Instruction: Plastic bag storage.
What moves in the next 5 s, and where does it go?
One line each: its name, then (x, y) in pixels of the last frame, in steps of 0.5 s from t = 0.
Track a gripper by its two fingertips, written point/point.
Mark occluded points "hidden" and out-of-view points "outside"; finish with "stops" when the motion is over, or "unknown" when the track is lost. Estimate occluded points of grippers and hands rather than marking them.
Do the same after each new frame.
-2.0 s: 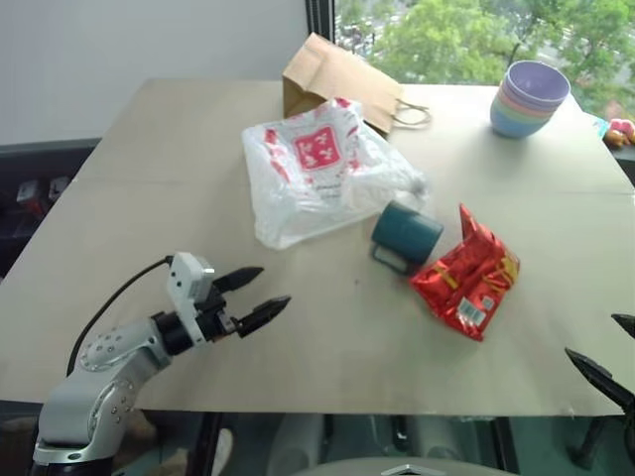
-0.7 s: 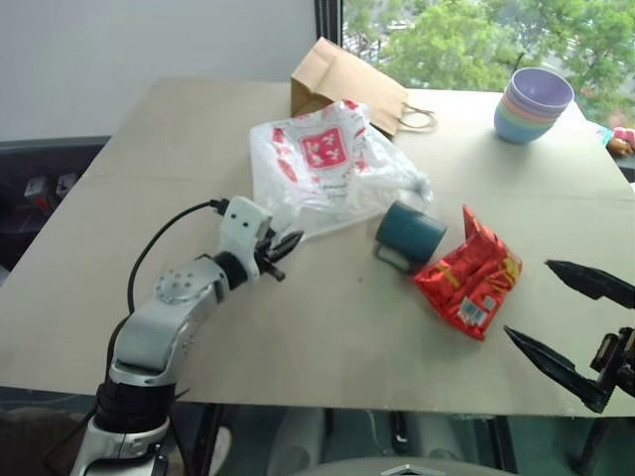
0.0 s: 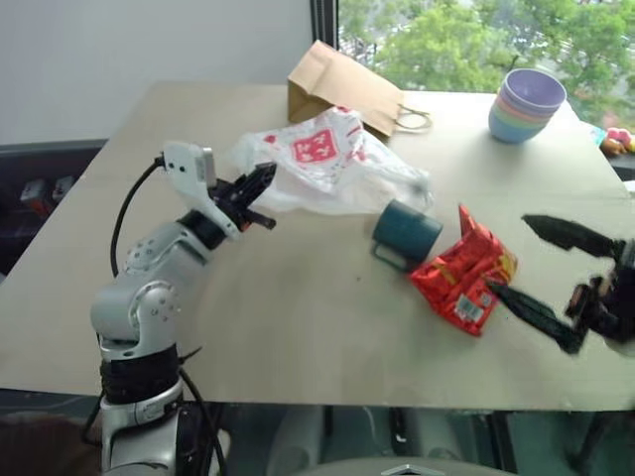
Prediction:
white plastic bag with red print: (327, 166) (325, 161) (326, 163) (327, 165) (325, 169) (316, 176) (282, 185) (288, 189) (302, 189) stops
dark teal mug: (407, 234) (409, 234) (410, 232) (412, 230) (363, 216) (379, 197) (310, 179) (334, 186) (334, 187) (338, 187) (333, 187)
left gripper: (273, 164)/(277, 164) (262, 131)/(266, 132) (268, 142)/(271, 143) (274, 154)/(277, 155) (288, 159)/(291, 160) (297, 193)/(299, 195) (304, 222)/(306, 224) (296, 217)/(298, 219) (299, 193)/(301, 195) (308, 195)/(310, 197) (313, 195)/(315, 197)
right gripper: (485, 282)/(522, 217) (387, 246)/(415, 191) (390, 244)/(418, 203) (394, 243)/(422, 214) (349, 229)/(375, 200) (361, 211)/(385, 184) (300, 196)/(320, 171) (335, 213)/(353, 176) (402, 248)/(422, 206) (486, 289)/(518, 270) (448, 288)/(462, 278)

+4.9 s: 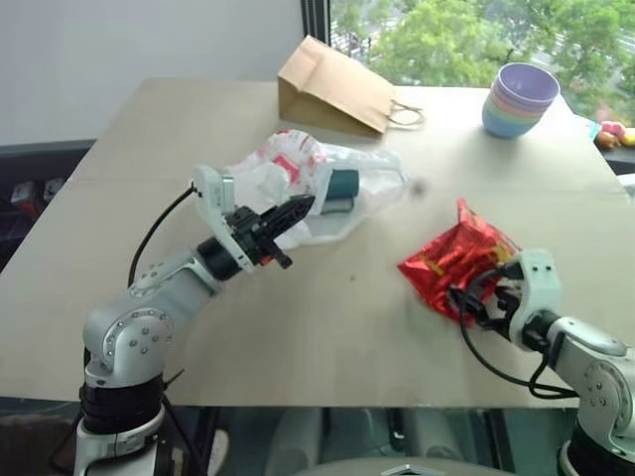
white plastic bag with red print: (306, 187) (304, 188) (302, 186) (287, 182) (289, 180) (276, 186) (258, 194) (250, 197) (247, 201) (253, 202) (254, 202)
red snack packet: (461, 266) (460, 260) (417, 236) (364, 258) (347, 251) (331, 232) (314, 211) (316, 192) (286, 190) (276, 204) (274, 211)
left gripper: (314, 195)/(316, 197) (312, 195)/(314, 197) (296, 179)/(299, 181) (278, 167)/(281, 169) (271, 185)/(273, 187) (290, 232)/(292, 234) (316, 284)/(317, 287) (318, 289)/(320, 292) (314, 291)/(316, 294) (305, 271)/(307, 274) (305, 249)/(307, 252)
right gripper: (449, 289)/(466, 278) (440, 286)/(446, 282) (420, 266)/(423, 262) (386, 278)/(388, 274) (372, 264)/(374, 260) (357, 240)/(358, 236) (338, 214)/(339, 210) (344, 186)/(346, 182) (306, 196)/(307, 192) (293, 217)/(308, 202) (328, 175)/(352, 157)

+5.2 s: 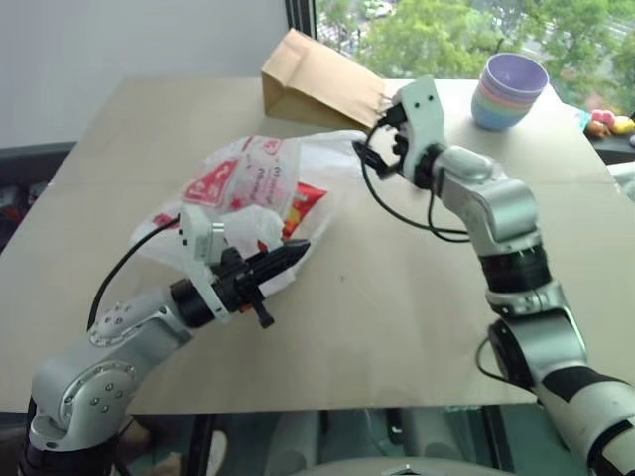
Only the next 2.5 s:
white plastic bag with red print: (252, 202) (260, 200) (355, 89) (409, 95) (412, 172) (417, 231)
dark teal mug: hidden hidden (399, 159) (451, 148) hidden hidden
red snack packet: (273, 211) (276, 203) (335, 142) (393, 136) hidden hidden
left gripper: (308, 240)/(311, 243) (308, 231)/(311, 234) outside (265, 6)/(269, 8) (269, 149)/(285, 161) (257, 253)/(289, 277)
right gripper: (352, 142)/(378, 125) (378, 146)/(383, 141) outside (577, 11)/(580, 8) (546, 170)/(566, 155) (521, 309)/(564, 279)

